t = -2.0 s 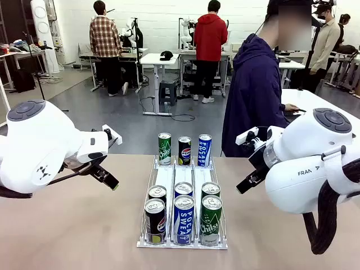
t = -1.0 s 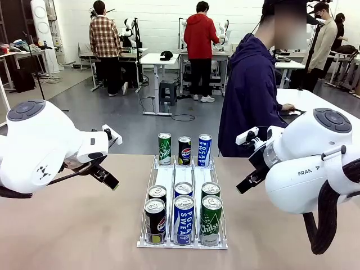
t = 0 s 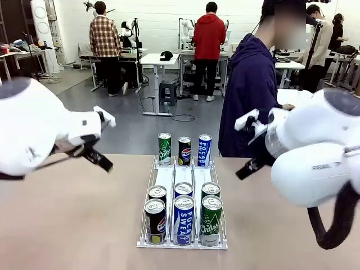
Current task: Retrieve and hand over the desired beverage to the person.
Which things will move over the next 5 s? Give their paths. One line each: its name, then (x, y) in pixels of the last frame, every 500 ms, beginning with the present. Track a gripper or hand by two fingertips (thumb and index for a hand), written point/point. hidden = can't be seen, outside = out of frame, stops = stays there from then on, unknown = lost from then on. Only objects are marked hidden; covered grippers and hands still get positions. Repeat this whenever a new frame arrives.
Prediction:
black serving tray: (309, 124) (309, 124) (309, 124) (309, 124) (307, 123) (304, 120) (297, 115) (284, 115) (254, 114) (209, 110) (190, 110)
hand on the left: outside outside outside (332, 136)/(328, 140) (329, 135)/(325, 139) (319, 129)/(318, 133) (295, 120)/(299, 125) (262, 116)/(266, 123) (222, 110)/(223, 116) (175, 105)/(170, 109) (161, 101)/(155, 105)
hand on the right: (291, 109)/(295, 107) (291, 109)/(296, 108) (292, 109)/(296, 108) (292, 109)/(297, 108) (289, 108)/(295, 107) (288, 104)/(293, 104) (291, 100)/(298, 101) (296, 103)/(306, 106) (273, 107)/(283, 110) (242, 110)/(247, 114) (231, 113)/(234, 118)
robot's left gripper: (111, 173)/(92, 160) (101, 119)/(80, 105) (101, 116)/(80, 102) (75, 104)/(61, 102) (14, 78)/(7, 91) (0, 79)/outside (5, 79)/outside stops
robot's right gripper: (259, 166)/(239, 179) (280, 106)/(254, 124) (283, 99)/(256, 117) (320, 119)/(301, 125) outside outside stops

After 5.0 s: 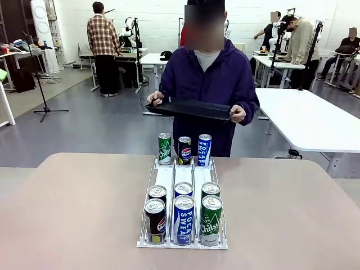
black serving tray: (190, 110) (188, 111) (181, 113) (180, 115) (183, 115) (185, 113) (187, 115) (188, 118) stops
black Pepsi can: (184, 151) (184, 151) (184, 151) (184, 151) (184, 151) (184, 151) (184, 151) (184, 151) (184, 151) (185, 142) (185, 121)
hand on the left: (161, 101)/(155, 105) (157, 102)/(151, 107) (144, 106)/(139, 111) (141, 110)/(136, 115) (143, 109)/(139, 114) (148, 106)/(144, 111) (151, 104)/(148, 110) (163, 103)/(156, 109) (193, 131)/(176, 135) (193, 132)/(177, 134) (193, 110)/(178, 112)
hand on the right: (231, 113)/(234, 118) (233, 114)/(237, 119) (225, 112)/(230, 117) (223, 112)/(228, 116) (225, 110)/(230, 116) (226, 108)/(230, 116) (225, 110)/(228, 118) stops

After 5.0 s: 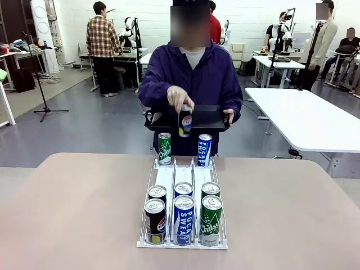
black Pepsi can: (185, 121) (186, 105) (185, 129) (184, 150) stops
hand on the left: (193, 110)/(178, 112) (193, 92)/(177, 95) (192, 117)/(177, 121) (191, 140)/(177, 143) (156, 107)/(152, 115) (144, 115)/(140, 122) (143, 117)/(141, 125) (143, 115)/(141, 123) outside outside outside
robot's left gripper: (4, 79)/outside (4, 79)/outside (4, 79)/outside (4, 79)/outside (4, 79)/outside (4, 79)/outside (40, 103)/(29, 112) (138, 183)/(109, 173) (157, 187)/(124, 182) stops

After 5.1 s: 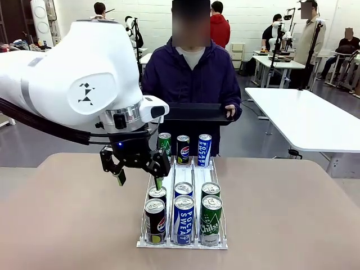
black serving tray: (188, 114) (188, 114) (189, 114) (189, 114) (189, 115) (190, 115) (190, 115) (191, 113) (189, 112) (186, 122) (183, 131)
black Pepsi can: (155, 221) (155, 221) (155, 221) (155, 221) (155, 221) (154, 221) (154, 218) (160, 199) (169, 156) (173, 145) (177, 134)
black Pepsi can: (157, 206) (157, 206) (157, 206) (157, 206) (157, 206) (157, 206) (157, 209) (155, 220) stops
hand on the left: outside outside outside outside outside outside outside outside (147, 107)/(144, 113) (142, 112)/(138, 121) (137, 116)/(131, 129)
hand on the right: (226, 107)/(228, 114) (225, 108)/(228, 114) (226, 108)/(228, 115) (226, 108)/(228, 115) (227, 108)/(229, 116) (227, 109)/(229, 116) (228, 108)/(230, 116) (230, 105)/(230, 114) (229, 103)/(232, 113) (231, 108)/(233, 122) (233, 113)/(235, 131)
robot's left gripper: (158, 187)/(125, 183) (164, 200)/(130, 201) (166, 204)/(133, 204) (167, 206)/(135, 204) (166, 210)/(137, 207) (163, 212)/(142, 210) (163, 212)/(143, 211) (173, 189)/(150, 186) (183, 139)/(159, 136) (191, 120)/(168, 118) (192, 116)/(170, 115)

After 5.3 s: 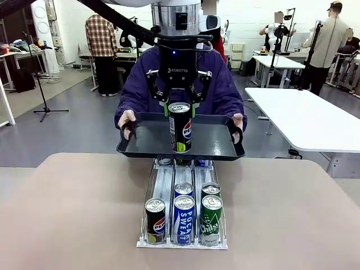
black serving tray: (181, 137) (181, 140) (179, 138) (182, 140) (183, 140) (183, 140) (183, 140) (184, 140) (185, 138) (186, 133) (189, 117)
black Pepsi can: (180, 128) (180, 128) (180, 128) (180, 128) (175, 127) (156, 118) (148, 123) (147, 127) (147, 128) (149, 123) (153, 108)
hand on the left: (134, 119)/(128, 133) (133, 124)/(126, 137) (132, 122)/(125, 135) (133, 124)/(127, 137) (133, 126)/(128, 137) (130, 126)/(127, 137) (129, 125)/(128, 136) (130, 125)/(129, 136) (132, 124)/(131, 135) (134, 119)/(133, 131) (142, 106)/(140, 116)
hand on the right: (234, 116)/(236, 136) (233, 118)/(236, 139) (235, 118)/(234, 138) (237, 120)/(237, 140) (240, 121)/(240, 142) (241, 123)/(240, 141) (241, 124)/(241, 141) (239, 126)/(241, 141) (238, 126)/(241, 139) (239, 122)/(241, 135) (234, 107)/(238, 121)
robot's left gripper: (191, 116)/(169, 115) (192, 117)/(170, 115) (192, 117)/(170, 115) (192, 117)/(170, 115) (186, 115)/(165, 114) (164, 107)/(146, 106) (156, 113)/(138, 112) (156, 119)/(138, 118) (159, 118)/(135, 117) (162, 115)/(134, 113) (157, 107)/(125, 102)

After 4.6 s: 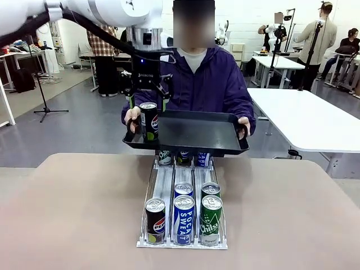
black serving tray: (186, 132) (189, 113) (188, 108) (185, 115) (183, 118) stops
black Pepsi can: (149, 121) (154, 104) (158, 100) (156, 108) (155, 111) stops
blue Pocari Sweat can: (204, 150) (204, 150) (204, 150) (204, 150) (204, 150) (204, 150) (204, 150) (204, 150) (204, 147) (205, 140) (210, 93)
hand on the left: (134, 118)/(133, 129) (144, 103)/(142, 113) (147, 97)/(145, 105) (145, 109)/(144, 115) (144, 114)/(143, 120) stops
hand on the right: (239, 121)/(241, 134) (232, 104)/(238, 118) (226, 103)/(231, 116) (221, 110)/(226, 121) (221, 113)/(224, 124) (223, 114)/(224, 126) (229, 116)/(232, 126) (205, 125)/(217, 136) (197, 131)/(210, 141) (201, 125)/(211, 135) (208, 74)/(219, 84)
robot's left gripper: (162, 112)/(134, 110) (152, 111)/(119, 106) (134, 129)/(101, 124) (137, 127)/(104, 122) (136, 127)/(104, 121) (93, 93)/(71, 91) (33, 102)/(21, 105) (32, 96)/(20, 102) stops

